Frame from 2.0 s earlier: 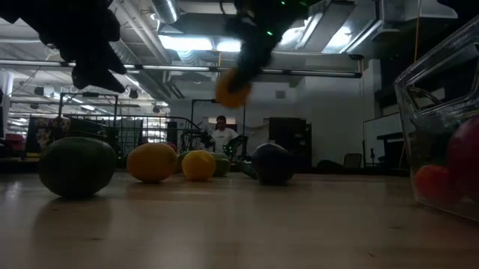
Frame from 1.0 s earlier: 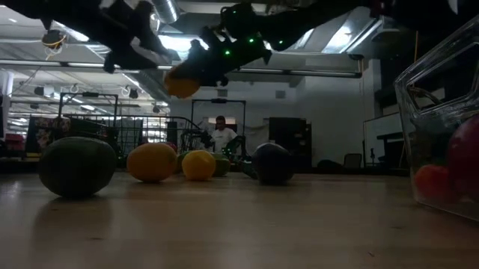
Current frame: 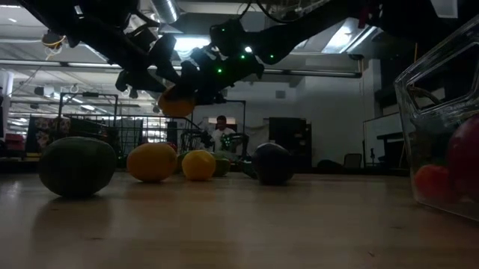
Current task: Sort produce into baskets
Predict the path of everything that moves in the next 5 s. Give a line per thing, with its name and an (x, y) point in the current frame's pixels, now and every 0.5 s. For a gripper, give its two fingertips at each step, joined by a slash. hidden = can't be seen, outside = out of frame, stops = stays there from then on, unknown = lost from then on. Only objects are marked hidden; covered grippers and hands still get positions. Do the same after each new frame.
yellow bell pepper: (177, 102) (159, 121) (120, 153) (108, 152) stops
orange mango: (152, 162) (152, 162) (152, 162) (152, 162) (152, 162) (152, 162) (152, 162) (154, 162) (162, 163) (166, 162) (183, 141)
robot's left gripper: (169, 92)/(182, 85) (166, 97)/(180, 90) (160, 104)/(174, 98) (172, 92)/(183, 87) (188, 61)/(193, 52) (165, 90)/(159, 85) (158, 134)/(144, 137) (157, 153)/(139, 161) (162, 157)/(149, 162) (166, 155)/(159, 154) (182, 141)/(182, 131)
robot's right gripper: (169, 90)/(183, 97) (169, 90)/(184, 99) (170, 91)/(184, 99) (201, 53)/(211, 63) (257, 24)/(258, 39) outside/(273, 24) (289, 16)/(274, 39) (281, 19)/(268, 41) (294, 23)/(278, 45) (325, 1)/(305, 26) (313, 34)/(294, 56)

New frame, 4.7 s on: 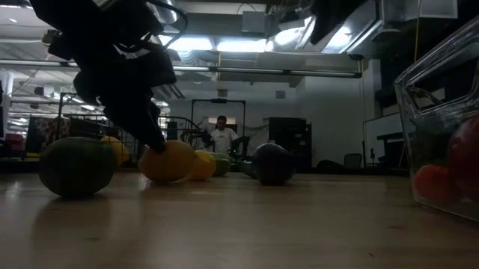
orange mango: (168, 161) (192, 128) (217, 94) (226, 77) (230, 66) (230, 67) (230, 68) (326, 49) (445, 26) hidden hidden
robot's left gripper: (167, 154)/(162, 152) (196, 125)/(198, 108) (215, 94)/(217, 69) (222, 79)/(222, 53) (224, 73)/(225, 46) (224, 74)/(224, 47) (224, 75)/(225, 45) (223, 80)/(224, 46) (223, 81)/(223, 48) (214, 98)/(215, 66) (212, 102)/(212, 72)
robot's right gripper: (336, 15)/(314, 38) (291, 34)/(277, 58) (255, 42)/(238, 53) (248, 40)/(231, 47) (243, 57)/(227, 61) (233, 51)/(225, 54) (233, 52)/(225, 54) (285, 53)/(264, 59) outside/(417, 15) outside outside

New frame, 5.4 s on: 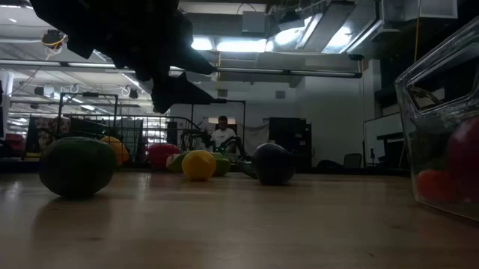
dark green round fruit: (77, 167) (77, 167) (77, 167) (77, 167) (79, 166) (106, 146) (162, 98) (224, 54) (244, 28) (248, 7) hidden
robot's left gripper: (212, 101)/(211, 73) (176, 89)/(164, 50) (83, 64)/(98, 10) (31, 125)/(67, 94) (54, 162)/(93, 140) (67, 179)/(107, 156) (140, 136)/(166, 99) (231, 68)/(243, 21) (247, 48)/outside (262, 12)/outside outside
robot's right gripper: outside outside outside outside outside outside outside outside/(304, 0) outside outside outside

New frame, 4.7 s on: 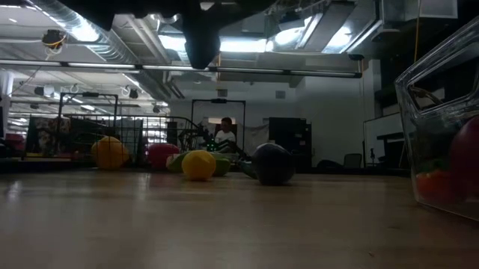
dark green round fruit: (247, 0) hidden hidden hidden hidden (312, 11) (434, 15) hidden hidden hidden hidden
robot's left gripper: (262, 1)/outside outside outside (263, 0)/outside (262, 12)/outside (259, 23)/outside (257, 30)/outside (257, 30)/outside (257, 30)/outside (269, 49)/(275, 4) (228, 96)/(246, 76)
robot's right gripper: outside outside outside outside outside outside/(289, 3) outside/(425, 18) outside outside outside outside

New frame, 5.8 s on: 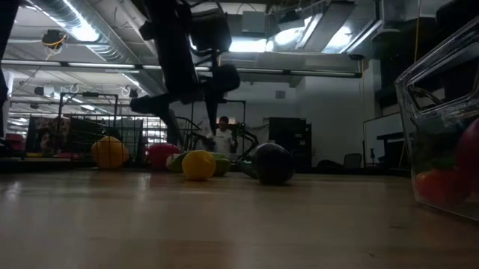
yellow lemon: (198, 165) (198, 165) (199, 165) (210, 160) (277, 97) (317, 43) (328, 17) (330, 9) (330, 9) (330, 10) hidden
purple eggplant: (272, 164) (272, 164) (272, 164) (272, 164) (281, 164) (284, 165) (278, 165) stops
robot's left gripper: (184, 145)/(213, 137) (182, 155)/(213, 147) (182, 173)/(214, 167) (194, 171)/(220, 164) (282, 117)/(300, 89) (329, 45)/(336, 1) (337, 31)/outside (341, 21)/outside (341, 20)/outside (339, 32)/outside (328, 56)/outside
robot's right gripper: outside outside outside outside outside outside outside outside/(302, 3) outside/(309, 2) outside/(312, 3) (423, 36)/(370, 47)

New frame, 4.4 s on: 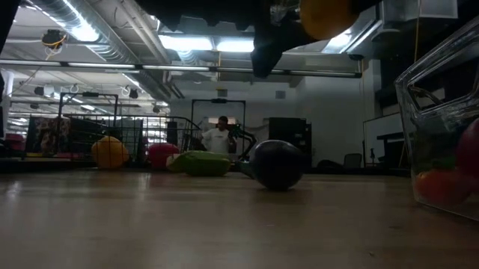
yellow lemon: (330, 10) hidden hidden hidden (476, 81) (475, 90) (450, 115) (443, 128) stops
robot's left gripper: (340, 28)/outside (332, 48)/outside (324, 63)/(334, 9) (324, 62)/(334, 9) (324, 65)/(334, 15) (324, 65)/(334, 16) (322, 69)/(335, 27) (303, 95)/(322, 68) (274, 130)/(291, 113) stops
robot's right gripper: outside/(311, 2) (391, 25)/(344, 32) outside outside outside/(471, 89) outside outside/(454, 91) outside/(415, 32) (476, 15)/(391, 41) (476, 13)/(390, 41) outside/(372, 20)

